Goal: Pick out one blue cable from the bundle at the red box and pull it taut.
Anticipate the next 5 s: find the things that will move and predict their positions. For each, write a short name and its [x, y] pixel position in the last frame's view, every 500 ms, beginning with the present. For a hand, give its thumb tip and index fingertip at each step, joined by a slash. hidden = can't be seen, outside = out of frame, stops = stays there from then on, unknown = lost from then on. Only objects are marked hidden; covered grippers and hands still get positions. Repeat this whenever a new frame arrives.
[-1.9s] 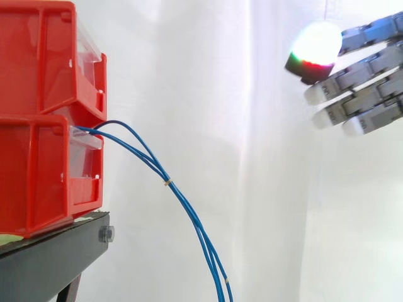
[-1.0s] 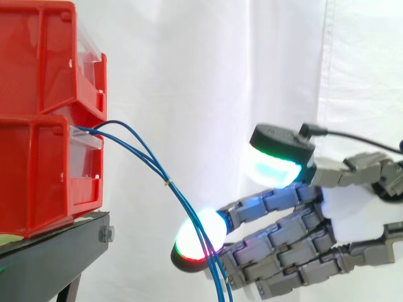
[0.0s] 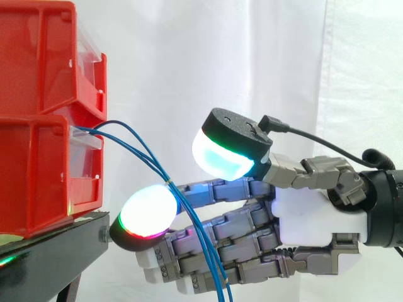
blue cable: [177, 191] [177, 191] [177, 191] [177, 191] [178, 191] [186, 187] [193, 184] [198, 180] [197, 175] [201, 165] [207, 154]
blue cable: [176, 191] [176, 191] [176, 191] [176, 191] [177, 190] [182, 186] [188, 181] [193, 177] [193, 172] [197, 163] [202, 150]
blue cable: [173, 186] [173, 186] [173, 186] [173, 186] [174, 186] [180, 182] [186, 178] [190, 174] [189, 165] [192, 155] [198, 144]
five-fingered robot hand: [207, 156]/[142, 215] [203, 168]/[141, 222] [200, 177]/[142, 226] [202, 173]/[151, 219] [204, 167]/[158, 212] [203, 154]/[159, 201] [203, 141]/[160, 191] [202, 135]/[163, 181] [200, 157]/[171, 171] [201, 144]/[174, 160] [205, 131]/[179, 149]

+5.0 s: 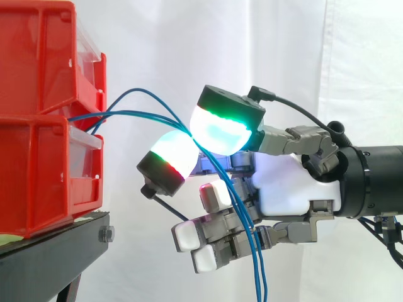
blue cable: [207, 154] [207, 148] [212, 148] [218, 150] [219, 150] [221, 151] [221, 151] [225, 145] stops
blue cable: [202, 150] [202, 144] [207, 144] [213, 146] [214, 145] [216, 147] [217, 147] [220, 140] stops
blue cable: [198, 144] [198, 139] [202, 139] [208, 142] [209, 142] [212, 144] [213, 144] [216, 137] stops
five-fingered robot hand: [205, 131]/[179, 149] [203, 124]/[180, 144] [202, 120]/[180, 141] [199, 116]/[180, 141] [196, 112]/[182, 143] [206, 100]/[184, 145] [208, 116]/[188, 146] [215, 124]/[195, 141] [212, 105]/[194, 140] [207, 106]/[193, 140] [206, 108]/[194, 140]

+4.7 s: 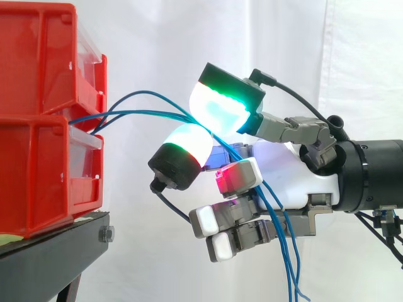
five-fingered robot hand: [205, 109]/[193, 140] [207, 108]/[194, 139] [210, 108]/[196, 138] [213, 109]/[196, 138] [218, 118]/[196, 139] [216, 118]/[191, 140] [211, 112]/[189, 141] [204, 106]/[188, 142] [201, 107]/[189, 144] [203, 110]/[192, 142] [212, 110]/[193, 137]

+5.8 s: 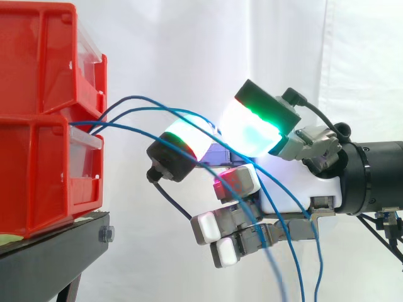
blue cable: [229, 143] [223, 144] [218, 144] [214, 142] [215, 136] [216, 132] [215, 129] [214, 126] [219, 126] stops
blue cable: [212, 172] [209, 174] [205, 175] [203, 175] [204, 175] [204, 176] [202, 176] stops
blue cable: [230, 150] [223, 144] [215, 139] [210, 135] [212, 132] [213, 129] [212, 126] [212, 123] [216, 129] [216, 128] [215, 125]
five-fingered robot hand: [236, 128]/[195, 131] [229, 120]/[189, 133] [223, 113]/[184, 135] [217, 101]/[180, 133] [212, 98]/[180, 127] [209, 99]/[180, 123] [209, 98]/[180, 119] [208, 97]/[179, 116] [215, 107]/[183, 119] [216, 105]/[182, 120] [215, 99]/[181, 120]

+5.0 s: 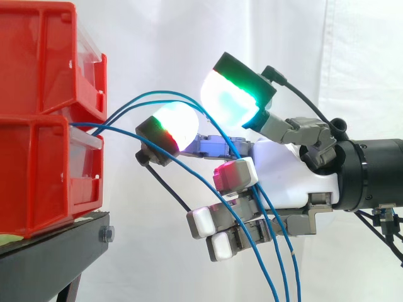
blue cable: [217, 127] [215, 128] [217, 128] [214, 126] [214, 129] [215, 132] [223, 123] [228, 116] [222, 125] [218, 131] [217, 132]
blue cable: [215, 125] [215, 126] [217, 126] [213, 123] [212, 124] [213, 128] [210, 137] [210, 142] [213, 135] [214, 127] [215, 127]
five-fingered robot hand: [215, 99]/[181, 120] [222, 97]/[181, 120] [207, 85]/[182, 120] [210, 95]/[183, 122] [212, 96]/[182, 125] [214, 102]/[181, 127] [220, 122]/[192, 121] [222, 129]/[197, 115] [219, 116]/[188, 119] [218, 106]/[186, 123] [212, 104]/[185, 125]

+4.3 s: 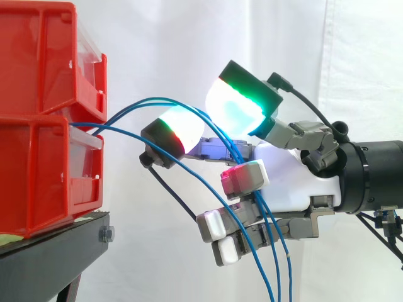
blue cable: [218, 130] [217, 131] [217, 132] [217, 134] [217, 139] [246, 143] [255, 142] [239, 137] [229, 120] [236, 170] [236, 164]
blue cable: [199, 178] [199, 178] [199, 178] [199, 178] [199, 178] [195, 180] [186, 182] [178, 185] [180, 187] stops
blue cable: [213, 128] [214, 127] [215, 126] [217, 126] [219, 131] [246, 129] [232, 146] [183, 177] [151, 194] [132, 196] [133, 197]
five-fingered robot hand: [220, 108]/[186, 123] [214, 105]/[186, 125] [208, 102]/[185, 126] [205, 102]/[185, 127] [206, 109]/[187, 132] [241, 120]/[224, 145] [263, 129]/[247, 155] [258, 133]/[242, 157] [247, 116]/[227, 136] [273, 177]/[254, 199] [270, 171]/[249, 191]

